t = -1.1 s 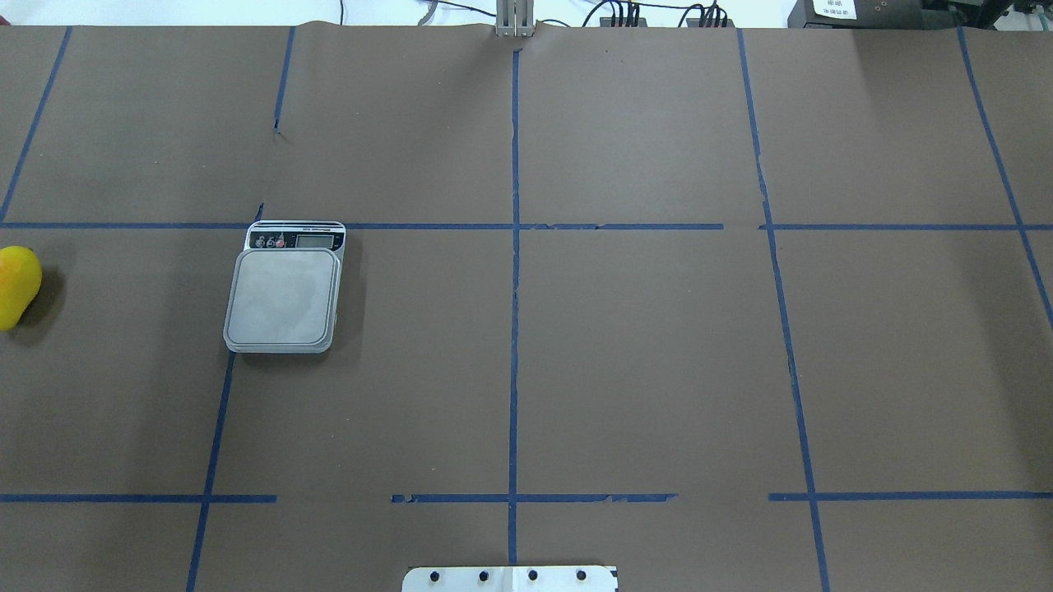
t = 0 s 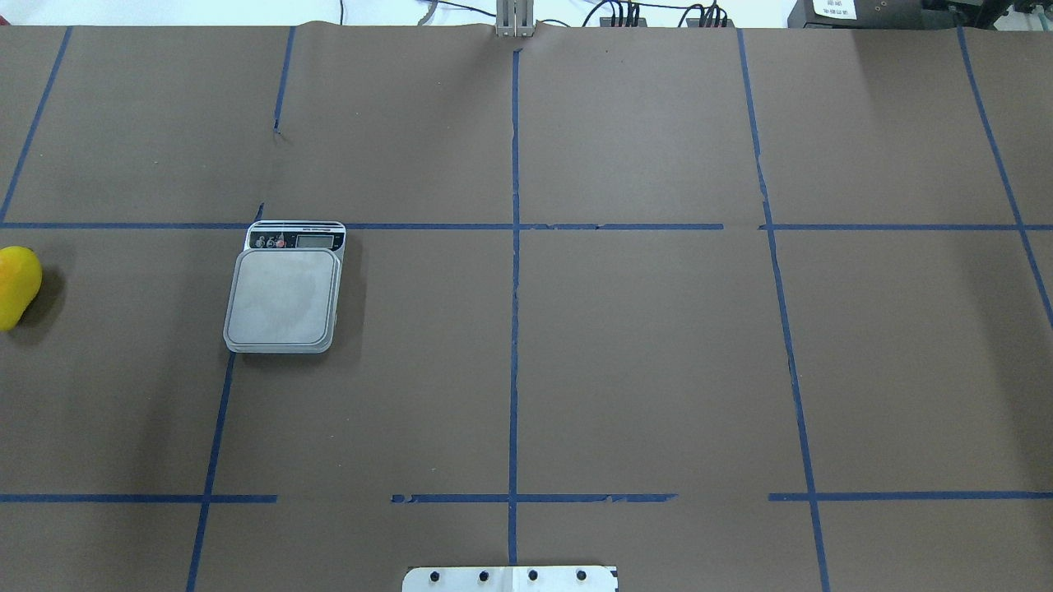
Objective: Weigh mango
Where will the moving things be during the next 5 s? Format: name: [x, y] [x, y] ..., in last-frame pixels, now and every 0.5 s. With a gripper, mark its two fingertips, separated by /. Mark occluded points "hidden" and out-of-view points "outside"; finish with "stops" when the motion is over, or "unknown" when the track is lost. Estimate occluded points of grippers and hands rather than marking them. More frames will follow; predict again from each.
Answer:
yellow mango: [15, 288] [15, 288] [15, 288] [15, 288] [16, 285] [18, 279] [49, 274] [128, 271] [207, 268] [237, 274] [259, 281]
black robot gripper: outside outside outside outside [38, 285]/[0, 288] [44, 282]/[0, 284] [78, 277]/[28, 279] [159, 272]/[105, 273] [239, 266]/[181, 267] [257, 259]/[195, 262] [264, 252]/[199, 258]

